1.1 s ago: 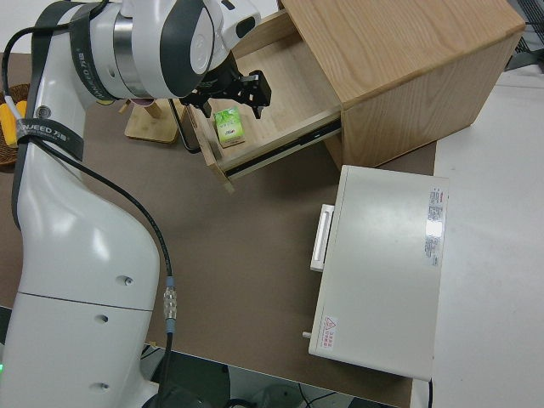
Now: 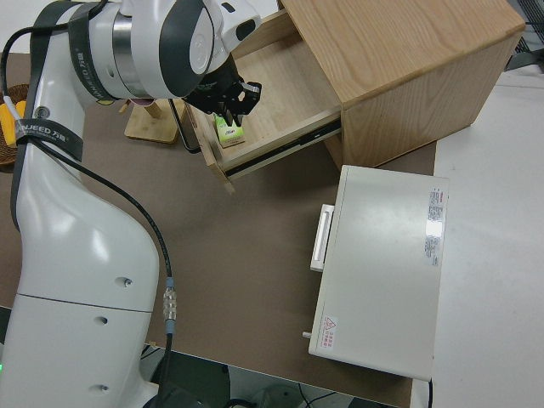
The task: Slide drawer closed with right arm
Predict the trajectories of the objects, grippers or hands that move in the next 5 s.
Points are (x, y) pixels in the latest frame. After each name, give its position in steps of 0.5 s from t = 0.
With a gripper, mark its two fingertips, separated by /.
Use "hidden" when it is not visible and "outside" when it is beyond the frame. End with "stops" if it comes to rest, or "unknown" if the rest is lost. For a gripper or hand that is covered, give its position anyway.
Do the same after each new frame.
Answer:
wooden drawer with black handle: (257, 97) (257, 97) (257, 97) (257, 97) (257, 97) (257, 97) (257, 97) (257, 97) (262, 94) (275, 89) (290, 82)
small green carton: (229, 127) (229, 127) (229, 127) (229, 127) (229, 127) (229, 127) (229, 127) (229, 127) (234, 124) (247, 118) (263, 111)
black robot gripper: (230, 126)/(239, 126) (230, 131)/(235, 131) (221, 131)/(226, 131) (180, 133)/(184, 133) (142, 139)/(147, 137) (131, 151)/(135, 147) (145, 150)/(150, 147) (160, 149)/(166, 146) (176, 144)/(183, 142) (192, 138)/(199, 135) (209, 132)/(215, 128)

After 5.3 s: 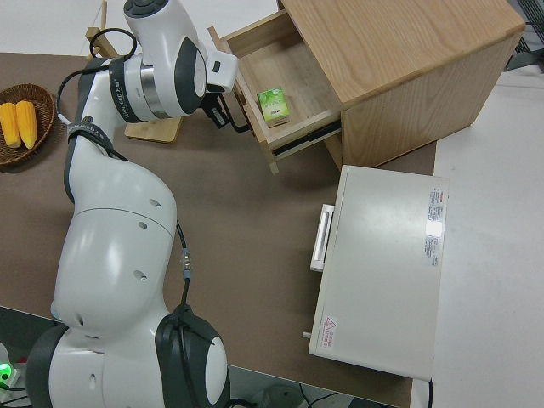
wooden drawer with black handle: (300, 77) (324, 67) (340, 59) (353, 53) (361, 49) (363, 48) stops
small green carton: (273, 106) (297, 95) hidden hidden hidden hidden hidden hidden hidden hidden hidden
black robot gripper: (220, 127)/(226, 124) (244, 122)/(251, 118) (264, 119)/(270, 117) (281, 119)/(287, 117) (290, 117)/(296, 117) (293, 116)/(299, 115) (295, 115)/(301, 114) (263, 116)/(269, 116) (226, 118)/(230, 118) (207, 118)/(222, 120) (194, 119)/(225, 122)

